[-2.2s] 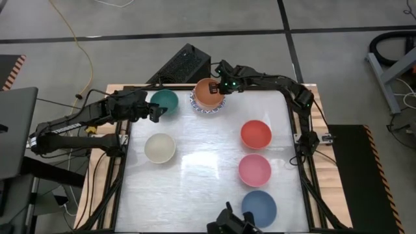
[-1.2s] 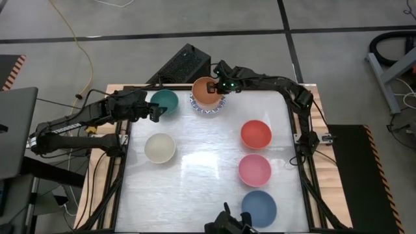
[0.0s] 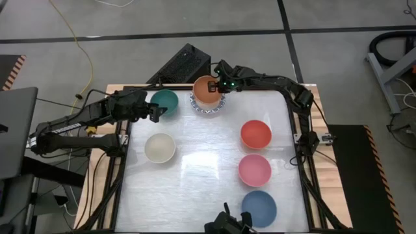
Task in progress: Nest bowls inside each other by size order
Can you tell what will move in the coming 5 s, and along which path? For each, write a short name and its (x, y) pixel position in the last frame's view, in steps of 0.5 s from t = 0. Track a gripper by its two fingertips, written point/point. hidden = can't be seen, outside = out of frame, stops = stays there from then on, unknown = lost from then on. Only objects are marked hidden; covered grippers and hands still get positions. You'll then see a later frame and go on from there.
robot's left gripper: (159, 105)/(167, 108) (159, 104)/(167, 107) (159, 104)/(167, 107) (159, 104)/(167, 107) (159, 104)/(167, 107) (159, 104)/(167, 107) (160, 106)/(167, 109) (161, 108)/(168, 112) (160, 109)/(167, 113) (160, 110)/(167, 114) (161, 113)/(168, 117)
robot's right gripper: (217, 91)/(218, 91) (219, 93)/(219, 93) (218, 91)/(218, 91) (216, 97)/(216, 97) (218, 98)/(219, 98) (216, 98)/(221, 97) (213, 92)/(220, 90) (225, 88)/(231, 84) (232, 107)/(239, 102) (257, 160)/(265, 155) (280, 197)/(289, 195)

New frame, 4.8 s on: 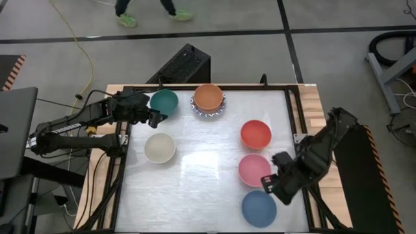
blue bowl: (259, 209) (259, 209) (259, 209) (259, 209) (259, 209) (259, 209) (259, 209) (255, 214) (247, 217) (239, 176) (218, 120)
robot's right gripper: (275, 185)/(285, 182) (274, 202)/(283, 200) (273, 199)/(281, 197) (267, 194)/(275, 191) (268, 194)/(276, 190) (269, 194)/(277, 190) (271, 205)/(278, 199) (269, 210)/(269, 210) (256, 209)/(256, 209) (252, 174)/(252, 174) (228, 112)/(229, 112)

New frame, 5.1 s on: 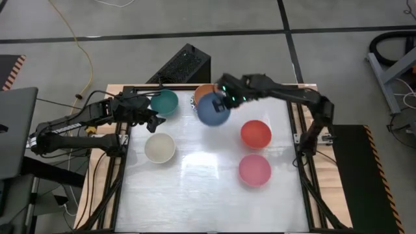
blue bowl: (213, 109) (212, 103) (210, 97) (210, 93) (211, 96) (209, 96) stops
robot's right gripper: (225, 105)/(225, 105) (217, 91)/(217, 91) (223, 92)/(223, 92) (219, 90)/(220, 90) (222, 94)/(223, 94) (219, 94)/(222, 93) (216, 92)/(223, 90) (213, 85)/(220, 83) (213, 89)/(217, 87) (232, 96)/(236, 92) (260, 116)/(265, 111)

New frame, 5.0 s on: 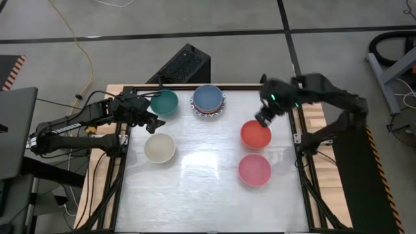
red bowl: (256, 135) (256, 135) (256, 135) (256, 135) (256, 135) (256, 135) (249, 128) (234, 107) (213, 96) (207, 93) (209, 95)
robot's right gripper: (260, 116)/(265, 111) (270, 143)/(278, 137) (265, 133)/(274, 129) (262, 127)/(271, 123) (264, 129)/(273, 124) (264, 133)/(268, 130) (260, 125)/(261, 125) (245, 102)/(245, 102) (220, 88)/(220, 88) stops

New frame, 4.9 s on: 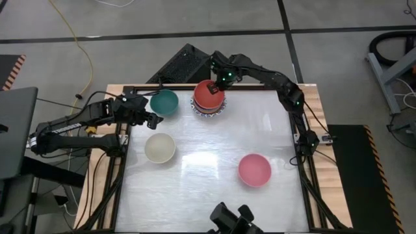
robot's left gripper: (156, 115)/(163, 119) (156, 115)/(163, 119) (155, 114)/(163, 118) (155, 113)/(163, 117) (155, 113)/(163, 117) (156, 114)/(164, 118) (166, 121)/(173, 125) (169, 120)/(176, 125) stops
robot's right gripper: (219, 90)/(220, 90) (217, 90)/(222, 88) (220, 84)/(225, 81) (215, 95)/(219, 93) (216, 94)/(219, 91) (252, 109)/(255, 105) (264, 146)/(268, 143) (269, 148)/(273, 145) (269, 153)/(273, 150) (265, 160)/(271, 154) (266, 165)/(271, 159)

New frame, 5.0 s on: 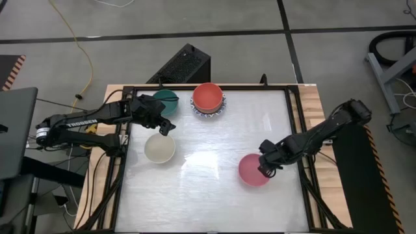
pink bowl: (255, 170) (257, 174) (241, 157) (220, 121) (212, 86) (211, 89) (211, 92) (210, 95) stops
robot's left gripper: (169, 121)/(176, 126) (169, 122)/(176, 127) (175, 123)/(181, 125) (184, 115)/(185, 116) (173, 102)/(173, 105) (166, 104)/(167, 107) (165, 104)/(167, 107) (165, 104)/(167, 107) (164, 104)/(167, 108) (161, 107)/(166, 110) (160, 106)/(166, 110)
robot's right gripper: (266, 165)/(271, 159) (267, 165)/(267, 164) (252, 151)/(253, 151) (232, 115)/(233, 115) (225, 84)/(226, 84) (221, 86)/(221, 86) (223, 91)/(224, 91) (222, 89)/(223, 89) (219, 88)/(224, 87) (217, 85)/(222, 83) (219, 94)/(223, 92)

